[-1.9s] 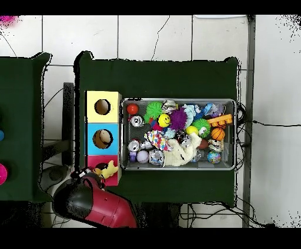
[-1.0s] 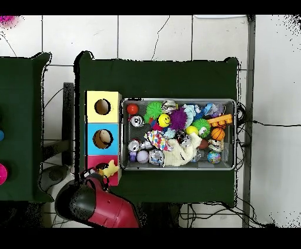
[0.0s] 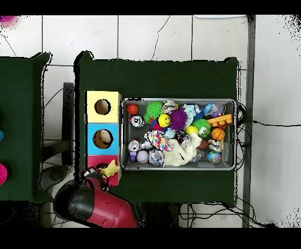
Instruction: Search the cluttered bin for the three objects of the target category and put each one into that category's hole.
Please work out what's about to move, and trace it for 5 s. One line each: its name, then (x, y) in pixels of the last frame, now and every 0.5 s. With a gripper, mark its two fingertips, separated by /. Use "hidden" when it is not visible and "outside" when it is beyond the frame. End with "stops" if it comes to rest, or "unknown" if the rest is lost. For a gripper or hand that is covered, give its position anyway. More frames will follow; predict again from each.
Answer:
gripper: (103, 172)/(103, 172) (98, 171)/(98, 171) (93, 168)/(93, 168) (94, 161)/(94, 161) (94, 160)/(94, 160) (96, 161)/(96, 161) (98, 167)/(98, 167) (106, 170)/(106, 170) (109, 170)/(109, 170) (109, 168)/(109, 168) (110, 166)/(110, 166)

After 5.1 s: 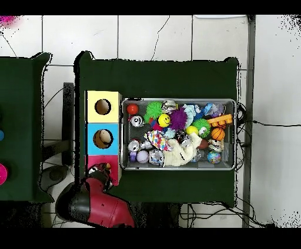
gripper: (109, 166)/(109, 166) (113, 165)/(113, 165) (108, 161)/(113, 165) (108, 162)/(113, 166) (101, 168)/(108, 173) (104, 171)/(111, 178) (106, 171)/(113, 178) (129, 167)/(136, 175) (153, 167)/(159, 174) (153, 167)/(160, 173) (149, 173)/(157, 178)

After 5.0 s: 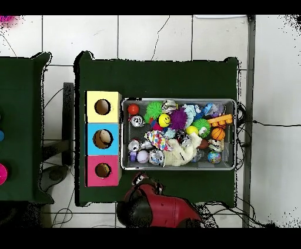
gripper: (149, 173)/(157, 178) (151, 177)/(159, 181) (152, 182)/(160, 186) (158, 185)/(166, 188) (166, 183)/(174, 187) (173, 175)/(181, 179) (179, 178)/(187, 181) (187, 184)/(195, 187) (184, 199)/(191, 203) (179, 206)/(187, 209) (185, 208)/(193, 211)

